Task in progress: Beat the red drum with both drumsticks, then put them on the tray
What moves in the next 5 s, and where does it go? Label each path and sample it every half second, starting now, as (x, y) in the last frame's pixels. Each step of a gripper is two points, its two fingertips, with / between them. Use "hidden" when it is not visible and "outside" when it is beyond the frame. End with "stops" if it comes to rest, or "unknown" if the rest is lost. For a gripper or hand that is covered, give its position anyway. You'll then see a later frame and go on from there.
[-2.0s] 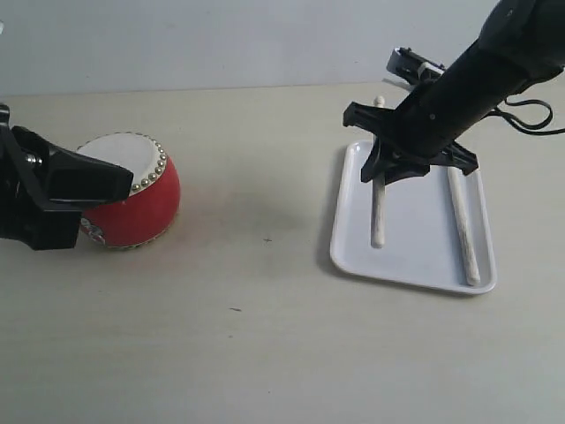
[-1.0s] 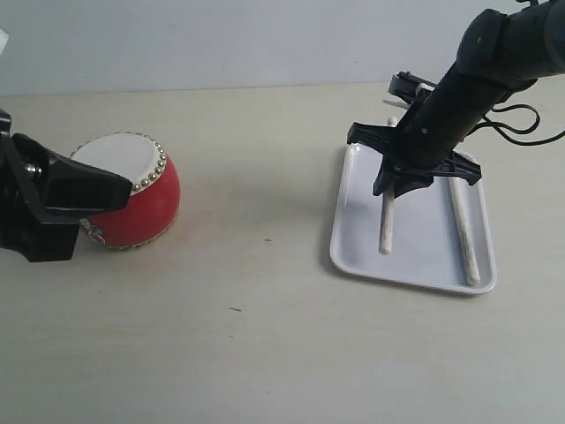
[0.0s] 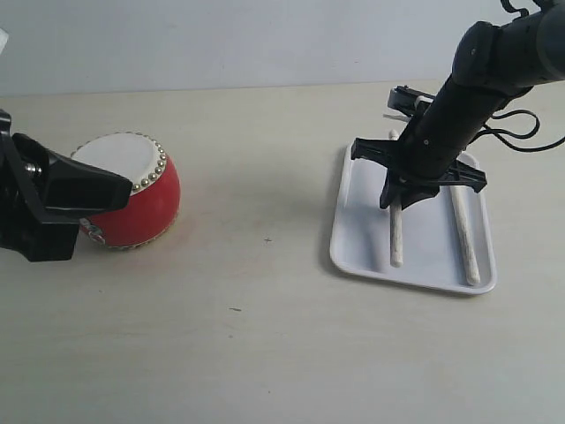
pale wooden drumstick: (395, 200) (355, 207) stops
robot's left gripper: (126, 190)/(126, 190) (126, 190)/(126, 191) (100, 194)/(101, 194) outside outside outside outside outside outside outside outside
robot's right gripper: (383, 206)/(395, 209) (375, 195)/(402, 201) (373, 113)/(391, 113) (326, 83)/(326, 83) (328, 75)/(328, 75) stops

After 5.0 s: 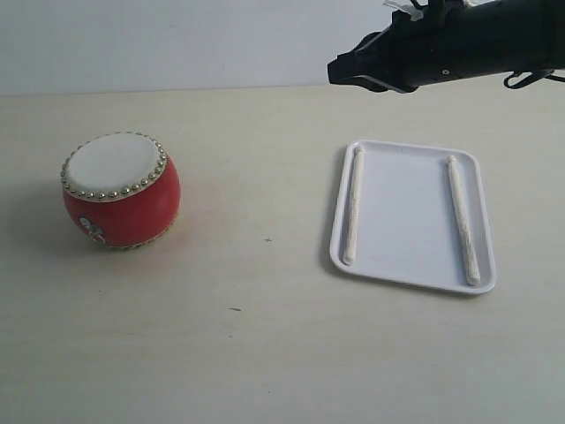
robot's right gripper: (328, 75)/(328, 74) (327, 75)/(327, 75) (327, 75)/(327, 75) (341, 69)/(341, 69) (531, 7)/(531, 7) outside outside outside outside stops

